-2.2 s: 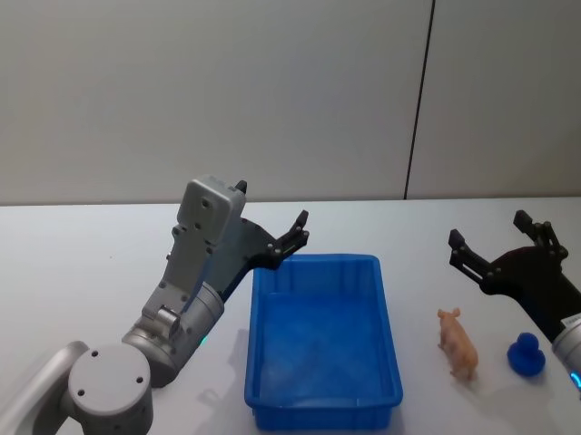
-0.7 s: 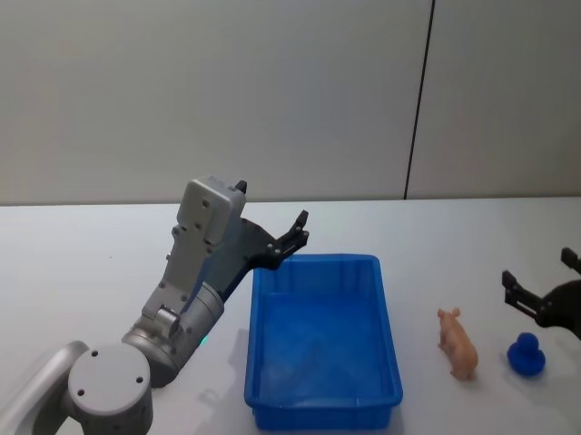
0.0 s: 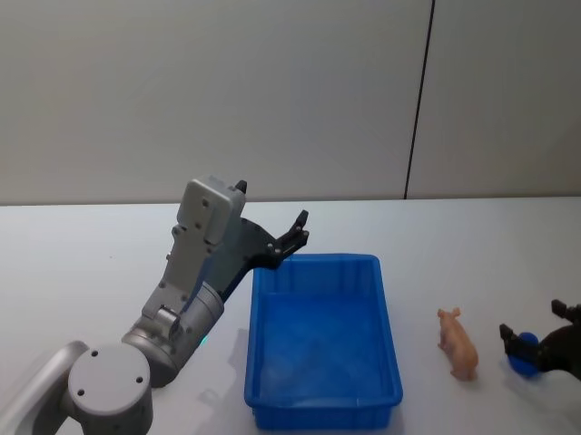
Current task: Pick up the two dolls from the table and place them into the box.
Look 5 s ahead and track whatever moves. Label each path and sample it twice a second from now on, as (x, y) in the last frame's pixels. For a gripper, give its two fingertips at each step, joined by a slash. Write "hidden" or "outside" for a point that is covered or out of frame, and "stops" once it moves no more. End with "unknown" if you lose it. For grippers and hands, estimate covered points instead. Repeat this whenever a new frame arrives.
blue rubber duck: (526, 355) (526, 355) (523, 344) (520, 330) (498, 309) (448, 275) (379, 295) (340, 326) (319, 319) stops
right gripper: (504, 327)/(556, 304) (502, 348)/(552, 326) (503, 344)/(545, 327) (503, 333)/(537, 321) (485, 315)/(513, 307) (437, 285)/(466, 278) (366, 307)/(393, 294) (346, 315)/(378, 279) (371, 303)/(413, 263) (421, 310)/(467, 278) (441, 335)/(486, 305)

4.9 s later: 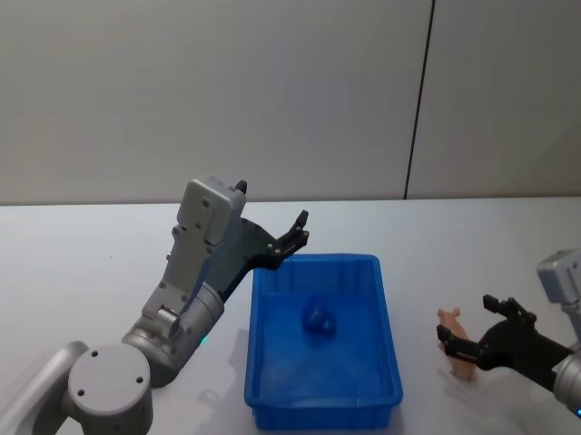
pink toy pig: (458, 344) (458, 344) (457, 343) (455, 330) (427, 299) (384, 289) (348, 358) (347, 365) stops
left gripper: (242, 183)/(304, 213) (242, 183)/(304, 213) (242, 183)/(304, 213) (242, 183)/(304, 213) (242, 183)/(304, 213) (242, 183)/(304, 213) (242, 183)/(304, 213) (238, 187)/(300, 216) (216, 205)/(278, 232) (194, 224)/(257, 248) (167, 255)/(231, 276)
right gripper: (440, 330)/(487, 299) (442, 352)/(484, 324) (445, 353)/(476, 334) (451, 340)/(471, 327) (424, 312)/(444, 296) (381, 294)/(402, 272) (341, 313)/(372, 281) (360, 307)/(402, 265) (389, 304)/(432, 265) (419, 302)/(463, 266) (437, 300)/(482, 266)

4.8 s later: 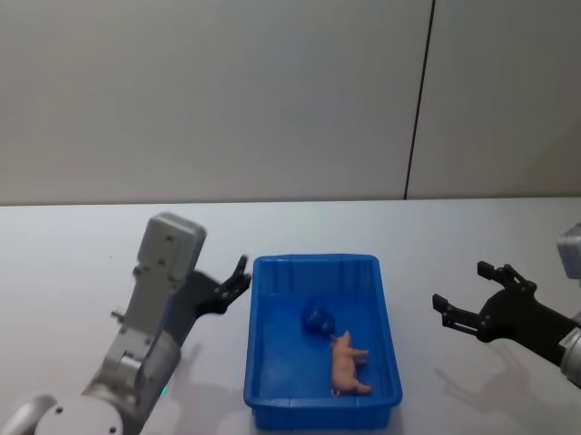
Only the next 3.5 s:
brown toy lion: hidden (163, 338) (163, 338) (163, 338) (164, 337) (170, 329) (186, 292) (237, 247)
left gripper: (181, 235)/(244, 257) (146, 286)/(211, 303) (129, 316)/(194, 330) (130, 329)/(190, 341) (137, 338)/(186, 348) (149, 334)/(180, 344) (169, 298)/(191, 309) (219, 253)/(241, 265)

